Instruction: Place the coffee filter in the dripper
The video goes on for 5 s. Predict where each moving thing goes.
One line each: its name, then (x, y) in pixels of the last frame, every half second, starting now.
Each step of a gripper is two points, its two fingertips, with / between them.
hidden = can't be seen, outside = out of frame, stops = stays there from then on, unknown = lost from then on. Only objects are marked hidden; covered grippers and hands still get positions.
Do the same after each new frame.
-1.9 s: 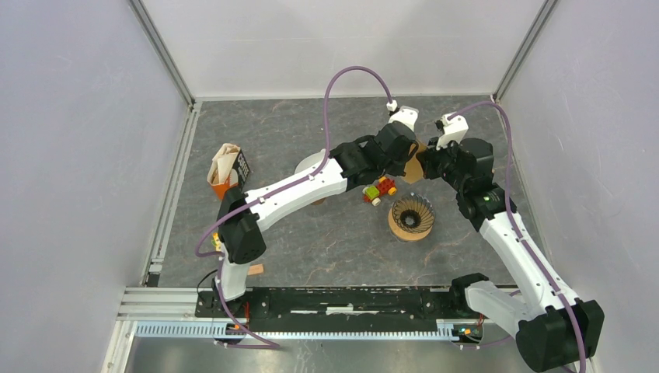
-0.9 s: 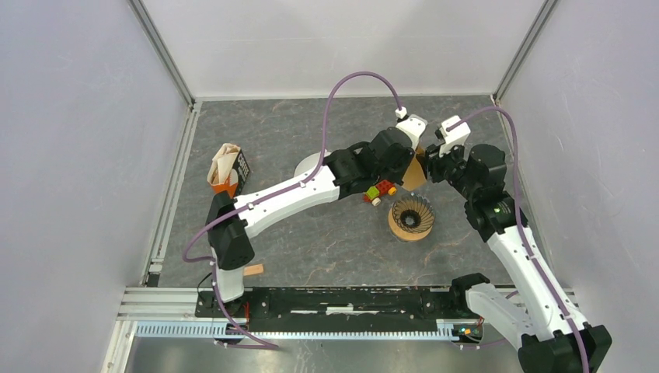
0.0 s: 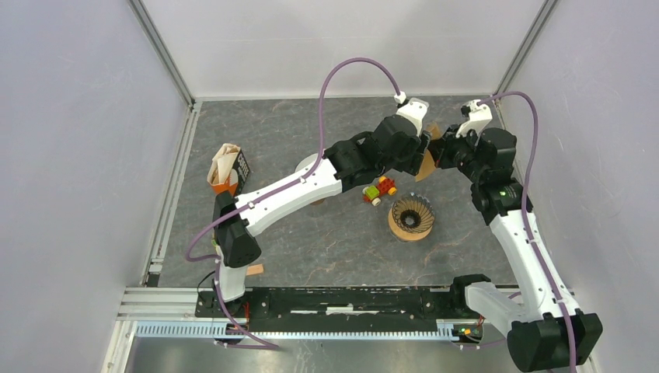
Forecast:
brown paper coffee filter: (425, 152) (431, 152) (430, 152) (426, 158) (420, 167) (422, 174) stops
robot's left gripper: (401, 148)/(422, 157) (403, 158)/(426, 168) (408, 162)/(419, 167) (413, 164)/(413, 164) (406, 172)/(406, 172) (409, 177)/(409, 177) (410, 179)/(410, 179) (408, 180)/(408, 180) stops
robot's right gripper: (428, 142)/(428, 142) (430, 142)/(430, 142) (430, 143)/(430, 143) (427, 147)/(429, 147) (428, 147)/(441, 143) (428, 157)/(441, 150) (429, 157)/(434, 153) (430, 156)/(430, 156) (427, 163)/(436, 156) (429, 158)/(434, 154) (432, 159)/(432, 159)

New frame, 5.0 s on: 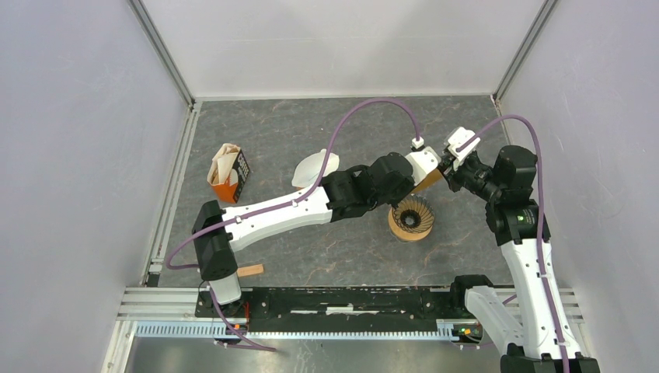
brown paper coffee filter: (422, 178) (418, 188) (416, 209) (415, 210) stops
robot's left gripper: (405, 184)/(405, 184) (406, 189)/(406, 189) (405, 215)/(405, 215) (401, 219)/(401, 219) (401, 221)/(401, 221) (404, 221)/(404, 221) (406, 222)/(406, 222) (403, 219)/(407, 224) (397, 207)/(410, 221) (394, 200)/(410, 217) (392, 191)/(409, 210)
robot's right gripper: (432, 159)/(432, 159) (425, 173)/(441, 158) (436, 187)/(455, 165) (433, 221)/(443, 192) (429, 228)/(435, 196) (426, 235)/(429, 203) (423, 243)/(424, 213) (422, 249)/(422, 220) stops

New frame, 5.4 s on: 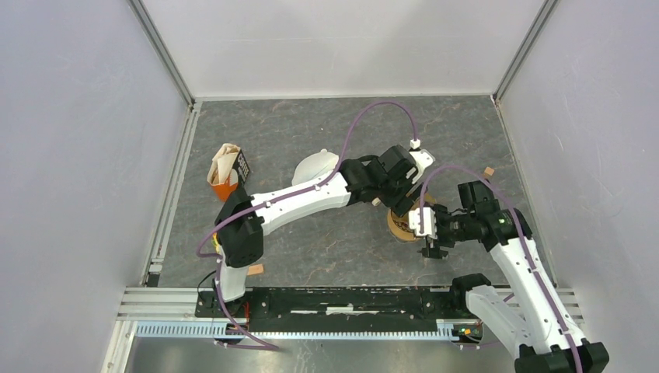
robot's left gripper: (391, 189)/(409, 208) (390, 193)/(407, 211) (388, 193)/(405, 211) (388, 196)/(404, 213) (388, 198)/(405, 215) (389, 197)/(406, 215) (389, 197)/(406, 215) (389, 198)/(405, 216) (390, 195)/(407, 214) (392, 194)/(410, 215) (392, 170)/(413, 192)
robot's right gripper: (417, 250)/(415, 221) (416, 251)/(414, 223) (415, 250)/(414, 223) (415, 251)/(413, 224) (415, 249)/(413, 221) (415, 250)/(413, 222) (415, 254)/(412, 227) (414, 254)/(411, 227) (414, 247)/(413, 218) (415, 245)/(415, 215) (412, 216)/(420, 184)

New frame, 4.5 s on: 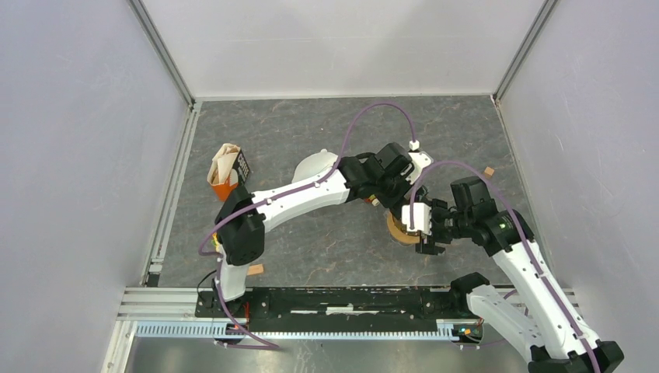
robot's left gripper: (392, 194)/(410, 214) (391, 167)/(412, 190) (295, 104)/(326, 113) (236, 128)/(267, 129) (261, 131)/(287, 142) (289, 143)/(312, 161) (287, 146)/(310, 163) (288, 150)/(310, 166) (288, 156)/(310, 173) (289, 153)/(310, 171) (289, 150)/(311, 168)
robot's right gripper: (415, 245)/(415, 215) (411, 213)/(420, 181) (411, 156)/(436, 131) (406, 129)/(436, 108) (384, 153)/(403, 124) (345, 205)/(341, 169) (326, 208)/(319, 175) (326, 211)/(317, 181) (327, 214)/(317, 184) (323, 208)/(314, 177) (324, 204)/(316, 172)

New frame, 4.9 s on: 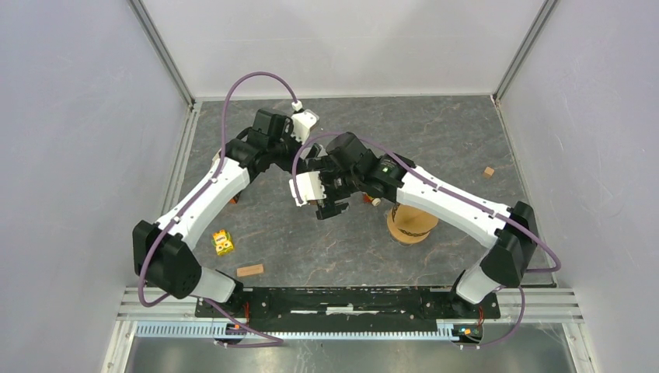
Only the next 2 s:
robot's left gripper: (289, 151)/(311, 168) (288, 144)/(311, 163) (275, 127)/(301, 144) (233, 113)/(267, 119) (231, 111)/(265, 117)
robot's right gripper: (324, 204)/(315, 173) (325, 203)/(318, 170) (345, 178)/(348, 142) (405, 124)/(435, 99) (409, 122)/(441, 98)

